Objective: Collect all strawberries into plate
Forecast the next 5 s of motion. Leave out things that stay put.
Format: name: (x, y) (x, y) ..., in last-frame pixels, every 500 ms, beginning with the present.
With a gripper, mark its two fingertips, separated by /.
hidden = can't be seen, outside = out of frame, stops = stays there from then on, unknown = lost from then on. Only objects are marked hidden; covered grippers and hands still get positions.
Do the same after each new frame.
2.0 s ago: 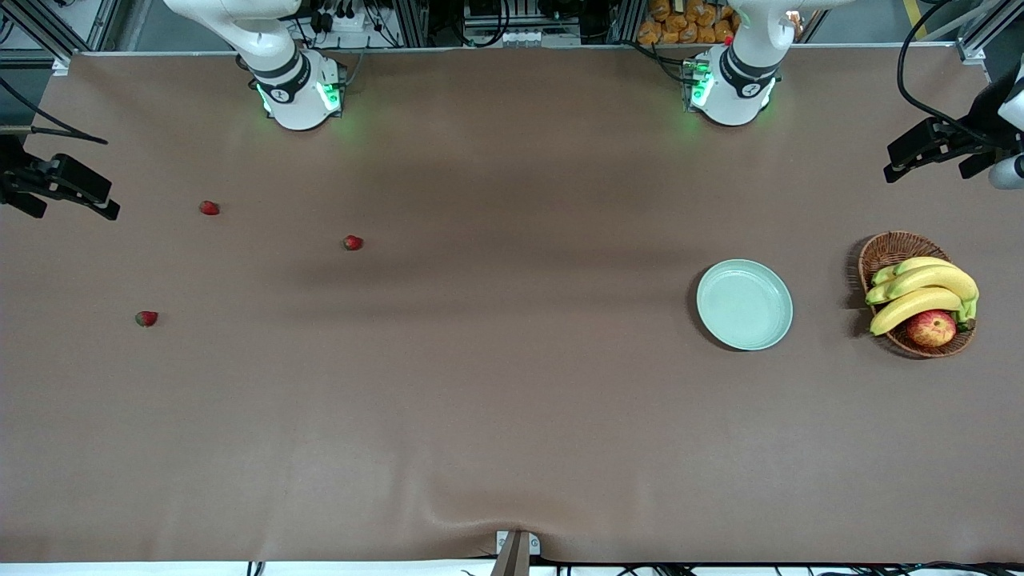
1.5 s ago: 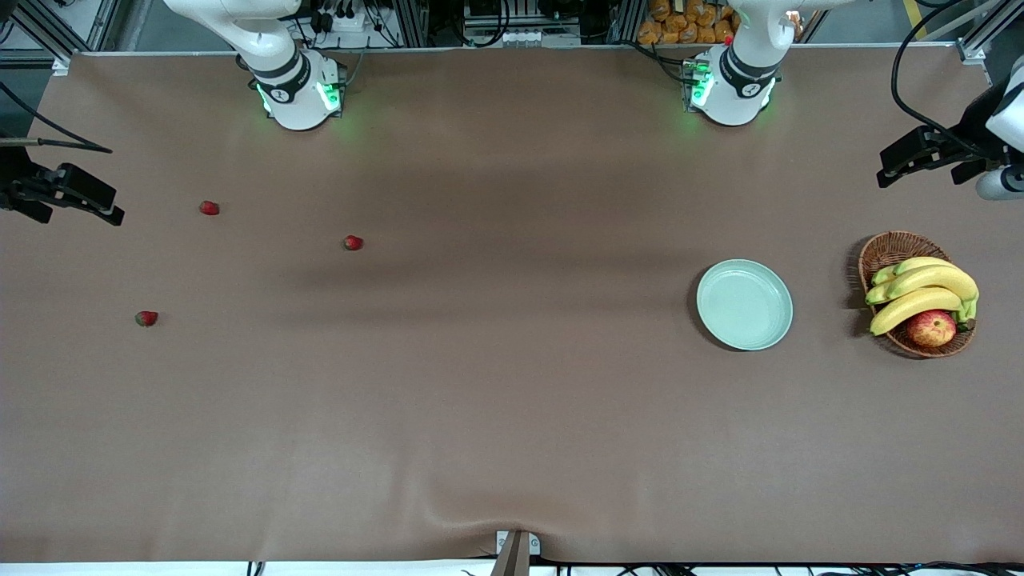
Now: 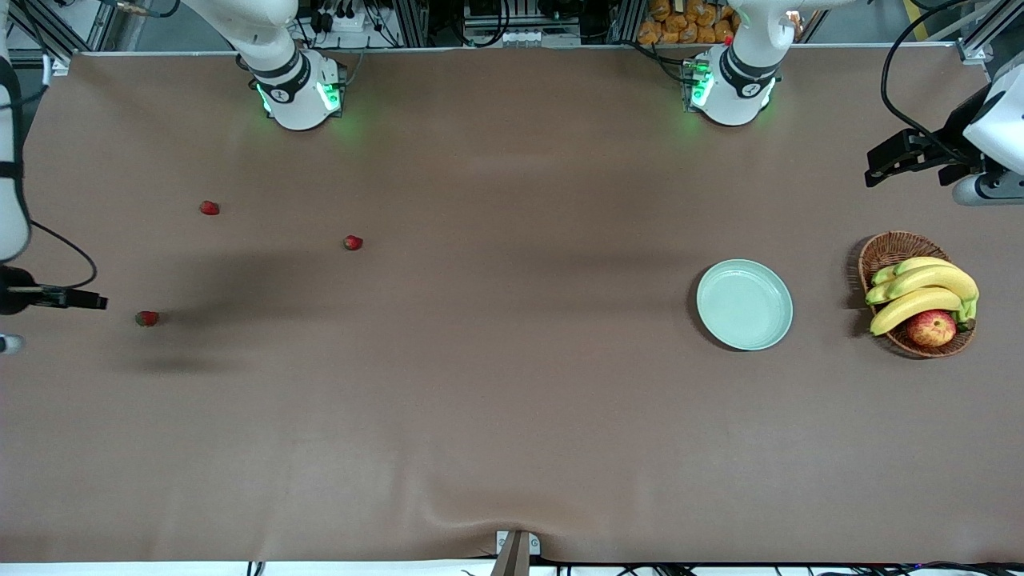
red strawberry: (147, 318) (147, 318) (147, 318) (147, 318) (147, 318) (149, 321) (159, 331) (238, 340) (351, 339) (438, 322) (521, 304)
robot's left gripper: (870, 182)/(937, 179) (870, 182)/(938, 179) (870, 181)/(938, 179) (873, 169)/(944, 167) (872, 164)/(943, 164) (856, 122)/(931, 125) (863, 99)/(940, 101) (855, 140)/(928, 143) (853, 155)/(926, 159) (844, 169)/(915, 174) (844, 170)/(914, 175)
robot's right gripper: (57, 299)/(103, 303) (97, 307)/(139, 310) (117, 310)/(148, 312) (128, 314)/(156, 316) (137, 315)/(150, 316) (139, 314)/(152, 314) (146, 329)/(160, 330) (228, 335)/(241, 341) (346, 331)/(357, 340) (462, 321)/(470, 332) (555, 294)/(562, 305)

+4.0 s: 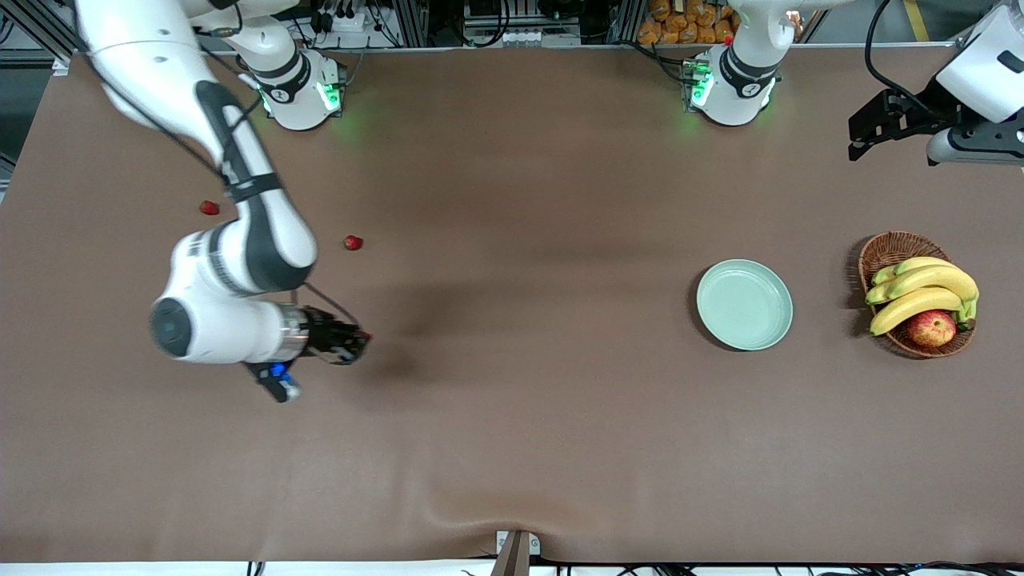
red strawberry: (362, 339) (445, 321) (529, 302) (591, 287) (598, 300) (598, 301) (598, 301) (598, 301) (598, 301) (598, 301) hidden
robot's left gripper: (853, 156)/(925, 160) (844, 169)/(914, 175) (844, 170)/(914, 175) (842, 175)/(911, 180) (836, 195)/(903, 201) (822, 214)/(888, 222) (808, 216)/(874, 229) (754, 230)/(815, 249) (689, 259)/(744, 282) (644, 275)/(694, 300) (600, 269)/(639, 297)
robot's right gripper: (358, 331)/(368, 340) (471, 319)/(479, 330) (560, 291)/(567, 302) (590, 278)/(597, 289) (576, 269)/(597, 298) (503, 286)/(533, 315) (404, 299)/(442, 319) (339, 288)/(378, 300) (295, 266)/(335, 275) (307, 250)/(343, 257) (335, 239)/(363, 243)

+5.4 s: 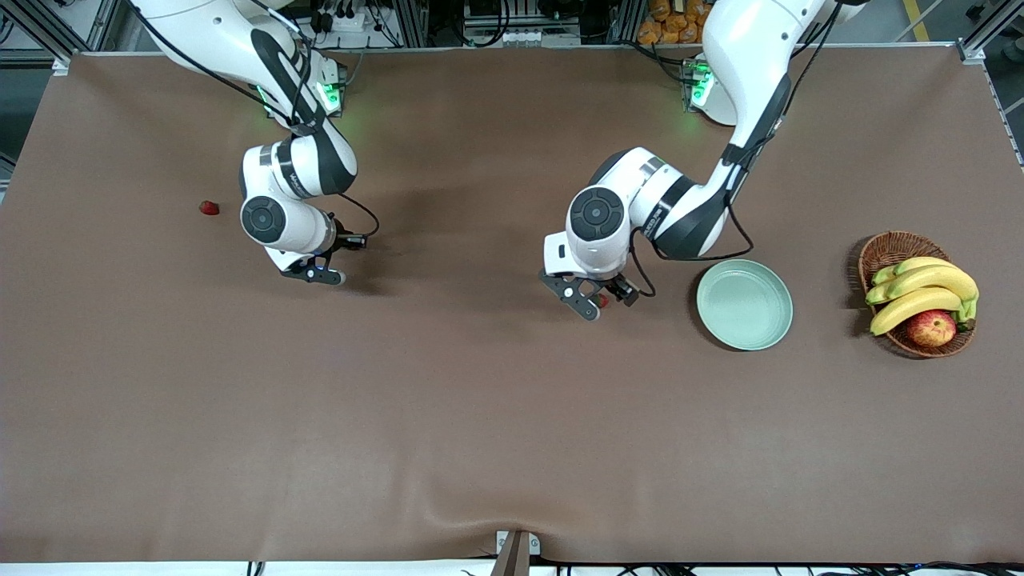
red strawberry: (598, 301) (598, 301) hidden hidden hidden hidden hidden hidden hidden (762, 314) (762, 314)
red strawberry: hidden hidden hidden hidden (391, 292) (464, 297) (537, 301) (578, 304) hidden (555, 310) hidden
robot's left gripper: (585, 268)/(619, 296) (587, 281)/(618, 307) (582, 291)/(613, 317) (590, 298)/(612, 315) (611, 301)/(622, 309) (718, 303)/(731, 313) (738, 299)/(751, 309) (750, 309)/(764, 320) (736, 302)/(771, 330) (696, 297)/(731, 327) (608, 301)/(643, 327)
robot's right gripper: (339, 239)/(360, 243) (344, 246)/(358, 248) (332, 264)/(345, 267) (343, 282)/(357, 286) (378, 288)/(390, 294) (464, 286)/(475, 295) (538, 298)/(546, 309) (574, 297)/(582, 307) (569, 287)/(590, 313) (526, 300)/(549, 332) (429, 302)/(461, 332)

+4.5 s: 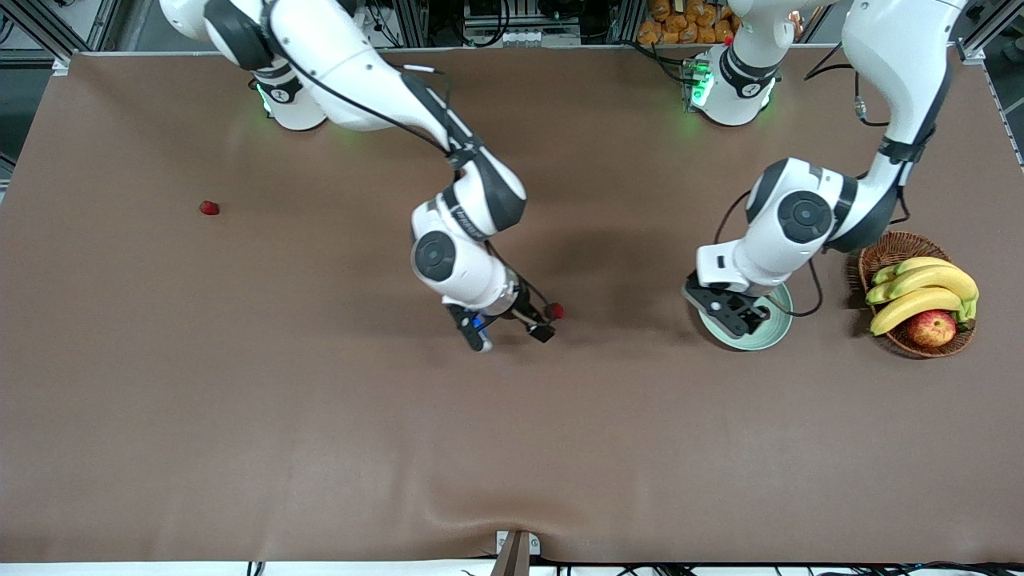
robot's left gripper: (698, 297)/(733, 327) (611, 300)/(646, 327) (559, 308)/(587, 325) (542, 303)/(571, 318) (535, 300)/(570, 318) (535, 302)/(567, 318) (539, 306)/(563, 318) (545, 314)/(558, 321) (596, 287)/(611, 293) (662, 266)/(677, 272) (692, 260)/(707, 264)
robot's right gripper: (528, 299)/(551, 331) (434, 302)/(465, 332) (318, 284)/(356, 305) (204, 244)/(244, 256) (159, 204)/(198, 211) (165, 197)/(202, 203) (174, 201)/(210, 204) (189, 202)/(214, 204) (194, 205)/(215, 206) (201, 207)/(213, 207) (211, 242)/(224, 242)

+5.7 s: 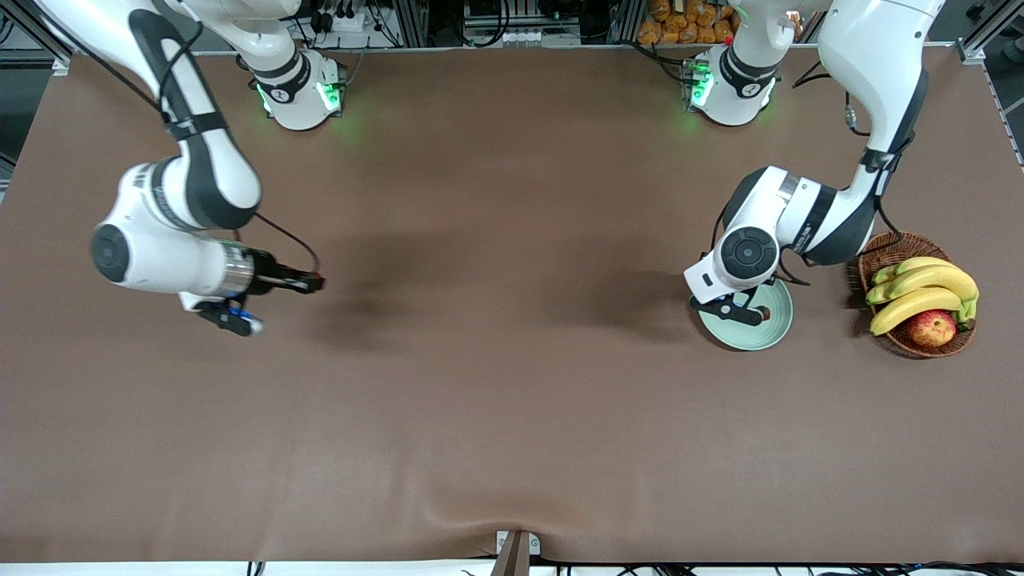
red strawberry: (315, 282) (420, 308) (526, 317) (581, 309) (594, 308) (592, 314) hidden hidden hidden hidden hidden
robot's left gripper: (726, 271)/(742, 275) (726, 284)/(741, 288) (725, 282)/(753, 289) (725, 279)/(769, 289) (730, 265)/(776, 275) (707, 260)/(754, 268) (639, 289)/(683, 302) (594, 313)/(635, 329) (574, 309)/(606, 322) (578, 311)/(606, 322) (577, 312)/(597, 320)
robot's right gripper: (311, 278)/(323, 283) (417, 303)/(427, 313) (529, 313)/(537, 324) (578, 300)/(586, 309) (584, 289)/(601, 307) (538, 305)/(563, 335) (443, 313)/(475, 344) (308, 301)/(349, 327) (189, 257)/(241, 278) (127, 203)/(186, 219) (82, 194)/(140, 210)

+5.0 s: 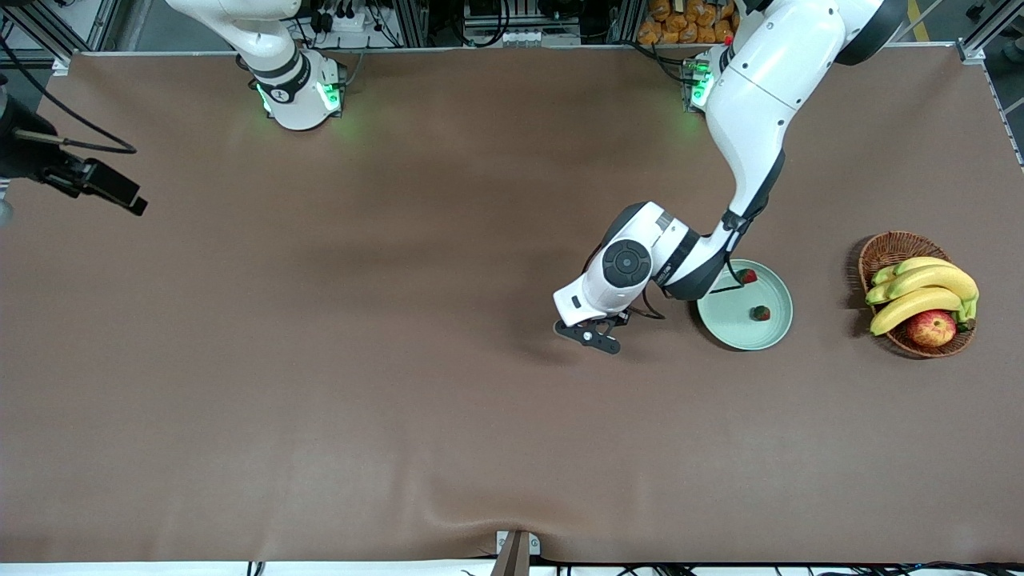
robot's left gripper: (576, 312)/(597, 320) (593, 318)/(607, 323) (665, 307)/(680, 313) (713, 293)/(726, 300) (716, 294)/(729, 301) (713, 295)/(749, 314) (771, 284)/(823, 302) (854, 268)/(920, 280) (900, 241)/(982, 243) (928, 210)/(1005, 207) (891, 187)/(964, 184)
robot's right gripper: (83, 193)/(141, 209) (63, 205)/(120, 221) (54, 208)/(114, 220) (53, 210)/(115, 218) stops

